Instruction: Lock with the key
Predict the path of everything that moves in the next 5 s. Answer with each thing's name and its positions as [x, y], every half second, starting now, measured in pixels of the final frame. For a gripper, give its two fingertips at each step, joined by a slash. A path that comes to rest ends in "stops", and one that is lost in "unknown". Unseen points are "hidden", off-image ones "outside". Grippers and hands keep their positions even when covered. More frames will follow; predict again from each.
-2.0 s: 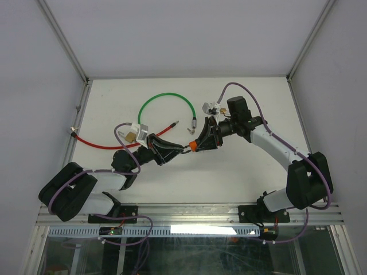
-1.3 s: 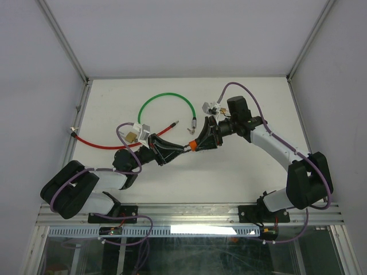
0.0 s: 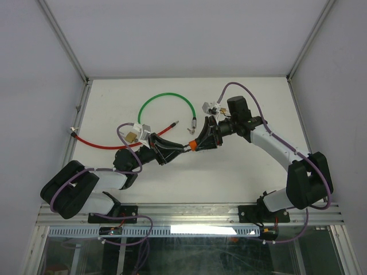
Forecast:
orange padlock: [192, 146] [192, 146] [192, 145] [192, 145] [189, 148] [185, 153] [183, 158] [181, 161] [180, 165] [180, 168] [182, 169]
robot's left gripper: [183, 146]/[184, 149] [183, 146]/[184, 149] [183, 146]/[184, 149] [183, 148]/[184, 148] [184, 148]/[185, 148] [186, 154]/[186, 154] [180, 161]/[180, 161] [175, 160]/[175, 161] [173, 167]/[173, 167] [175, 166]/[175, 167] [179, 165]/[179, 165]
robot's right gripper: [195, 148]/[194, 145] [195, 148]/[194, 145] [195, 147]/[194, 144] [195, 147]/[194, 143] [193, 148]/[192, 145] [186, 151]/[186, 148] [176, 156]/[175, 154] [180, 161]/[180, 157] [181, 172]/[181, 169] [182, 174]/[182, 171] [184, 176]/[184, 173]

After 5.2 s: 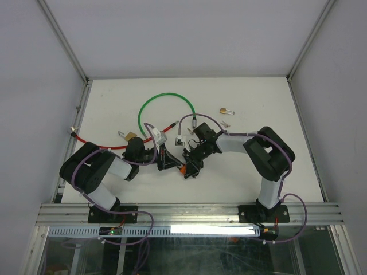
orange padlock: [182, 169] [186, 171] [190, 173] [194, 177] [196, 179] [189, 167] [189, 154] [195, 148] [195, 149] [195, 150] [194, 151]
black-headed keys: [194, 175] [197, 179] [200, 181] [203, 184] [206, 186] [201, 173] [203, 160] [209, 154] [209, 156] stops
robot's left gripper: [181, 163]/[182, 164] [186, 165]/[186, 166] [190, 168]/[191, 168] [195, 170]/[195, 170] [199, 180]/[199, 180] [187, 170]/[189, 171] [177, 156]/[185, 167] [180, 150]/[188, 160] [188, 147]/[191, 150] [190, 155]/[192, 155] [186, 150]/[189, 152]
robot's right gripper: [184, 177]/[184, 175] [187, 179]/[187, 176] [190, 180]/[191, 178] [194, 183]/[194, 181] [199, 190]/[200, 189] [190, 176]/[190, 174] [190, 157]/[189, 154] [195, 154]/[195, 151] stops

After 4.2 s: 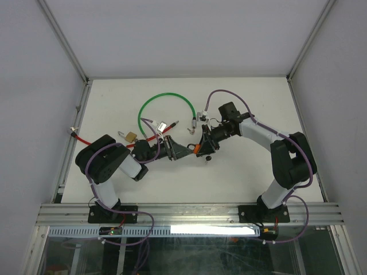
orange padlock: [196, 149] [194, 150] [193, 152] [192, 154] [187, 155] [189, 161] [189, 161] [189, 159] [185, 156] [176, 150] [177, 151]
black-headed keys: [208, 157] [208, 158] [207, 158] [206, 160] [200, 161] [200, 165] [201, 164] [201, 162] [202, 158] [205, 153] [224, 133]
robot's left gripper: [192, 150]/[193, 151] [187, 153]/[189, 154] [188, 150]/[190, 152] [189, 150]/[190, 150] [181, 154]/[182, 155] [182, 156]/[182, 157] [185, 158]/[185, 158] [184, 156]/[184, 157] [182, 157]/[182, 158] [168, 148]/[168, 148] [170, 149]/[170, 149]
robot's right gripper: [196, 155]/[196, 152] [196, 154]/[196, 151] [194, 157]/[193, 155] [194, 159]/[193, 154] [205, 155]/[202, 136] [208, 161]/[205, 145] [204, 157]/[203, 148] [201, 159]/[200, 154] [201, 158]/[201, 158] [204, 155]/[204, 155] [227, 128]/[227, 128]

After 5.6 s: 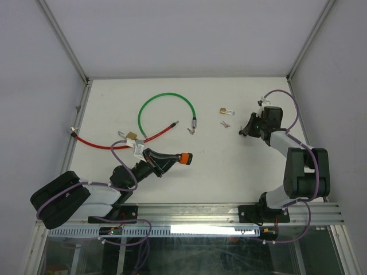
orange padlock: [183, 158] [187, 162] [193, 167] [196, 170] [197, 171] [198, 171] [203, 163] [225, 142] [239, 137] [242, 141] [246, 139]
robot's left gripper: [178, 156]/[179, 156] [182, 159]/[183, 159] [189, 163]/[189, 164] [193, 167]/[193, 168] [194, 168]/[194, 168] [194, 165]/[195, 168] [177, 152]/[186, 161] [167, 144]/[178, 148] stops
robot's right gripper: [244, 130]/[246, 130] [235, 126]/[241, 125] [218, 156]/[216, 140] [206, 169]/[203, 157] [202, 175]/[200, 166] [201, 174]/[201, 173] [206, 166]/[205, 163] [229, 145]/[230, 143] [242, 142]/[244, 141] [244, 145]/[248, 143] [247, 140]/[253, 137]

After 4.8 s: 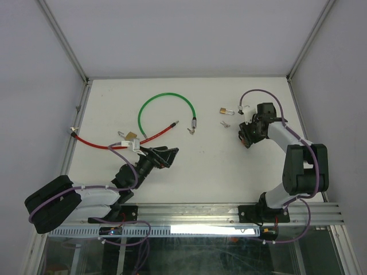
robot's left gripper: [166, 147]/[177, 148] [166, 147]/[177, 149] [166, 147]/[177, 148] [164, 145]/[176, 146] [136, 135]/[153, 131] [130, 132]/[144, 122] [121, 134]/[134, 120] [118, 135]/[129, 122] [117, 134]/[124, 126] [118, 134]/[124, 127] [119, 134]/[122, 130]
robot's right gripper: [245, 142]/[251, 140] [250, 136]/[256, 133] [248, 136]/[254, 133] [234, 129]/[239, 125] [224, 135]/[227, 130] [224, 137]/[227, 132] stops

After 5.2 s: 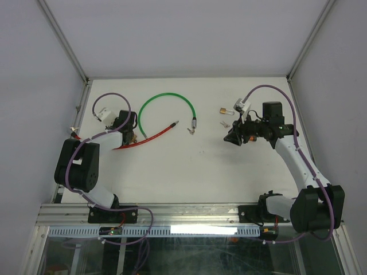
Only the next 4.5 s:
large brass padlock: [130, 137] [129, 137] [139, 133] [170, 147] [189, 160] [199, 165] [201, 165] [201, 167] [202, 168] [203, 163]
robot's left gripper: [120, 133]/[121, 132] [120, 131]/[120, 131] [130, 125]/[131, 125] [176, 141]/[176, 141] [192, 160]/[192, 161] [201, 161]/[201, 161] [204, 160]/[204, 161] [204, 159]/[204, 161] [190, 148]/[197, 166] [188, 149]/[195, 169]
robot's right gripper: [224, 139]/[228, 133] [224, 139]/[228, 133] [223, 139]/[227, 133] [221, 145]/[224, 137] [212, 165]/[209, 144] [209, 166]/[207, 152] [206, 164]/[205, 158] [205, 161]/[205, 161] [207, 162]/[207, 162] [209, 155]/[209, 155]

